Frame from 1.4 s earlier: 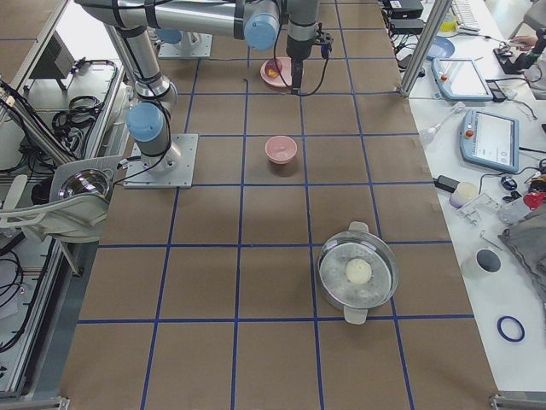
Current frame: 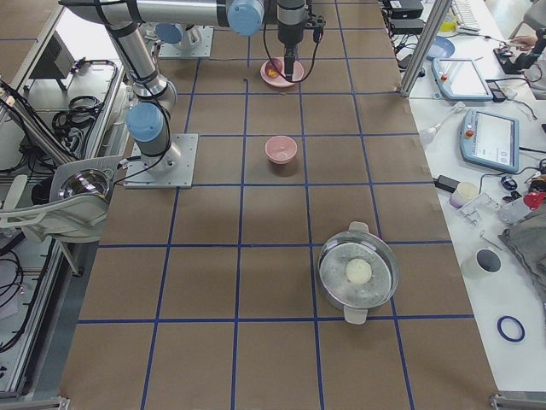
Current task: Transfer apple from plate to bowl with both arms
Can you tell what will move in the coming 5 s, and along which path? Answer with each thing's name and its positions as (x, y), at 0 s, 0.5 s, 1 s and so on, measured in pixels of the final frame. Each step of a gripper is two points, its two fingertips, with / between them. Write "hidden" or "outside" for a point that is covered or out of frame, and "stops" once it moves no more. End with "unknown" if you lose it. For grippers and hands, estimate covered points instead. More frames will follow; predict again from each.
red-yellow apple: (272, 70) (272, 70) (272, 70) (272, 70) hidden hidden (272, 70) (272, 70) (279, 62) (282, 58) hidden
small pink bowl: (281, 149) (281, 149) (281, 149) (281, 149) (281, 149) (281, 149) (281, 149) (281, 148) (289, 130) (292, 116) (285, 110)
right gripper: (289, 82)/(289, 77) (286, 88)/(286, 83) (285, 90)/(285, 84) (288, 84)/(288, 79) (292, 109)/(292, 104) (293, 136)/(293, 130) (286, 163)/(286, 157) (283, 165)/(283, 160) (291, 147)/(291, 144) (294, 133)/(294, 130) (289, 125)/(289, 122)
left gripper: outside outside outside outside outside outside (269, 66)/(270, 59) (272, 72)/(273, 65) (279, 65)/(279, 59) (283, 61)/(283, 55) (284, 61)/(284, 55)

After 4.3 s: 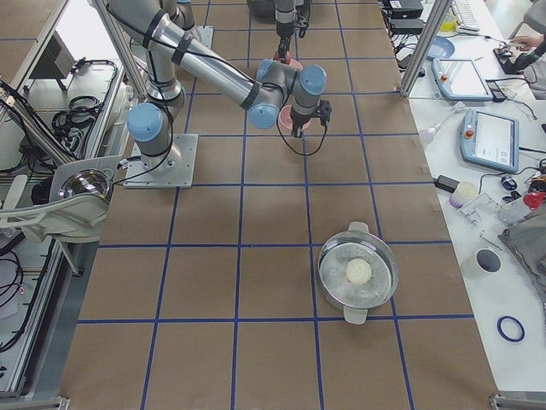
red-yellow apple: (282, 58) hidden hidden hidden hidden hidden (274, 101) stops
small pink bowl: (294, 119) (288, 113) (281, 106) (274, 100) stops
right gripper: (296, 137)/(296, 133) (291, 129)/(291, 125) (286, 120)/(286, 116) (281, 112)/(281, 108) (287, 121)/(287, 116) (293, 130)/(293, 124) (297, 130)/(297, 124) (297, 118)/(297, 112) (297, 106)/(297, 100) (294, 94)/(294, 89) (291, 84)/(291, 79)
left gripper: (282, 61)/(282, 55) (283, 61)/(283, 55) (284, 62)/(284, 56) (285, 62)/(285, 56) (281, 67)/(281, 61) (277, 72)/(277, 66) (275, 75)/(275, 68) outside outside outside outside

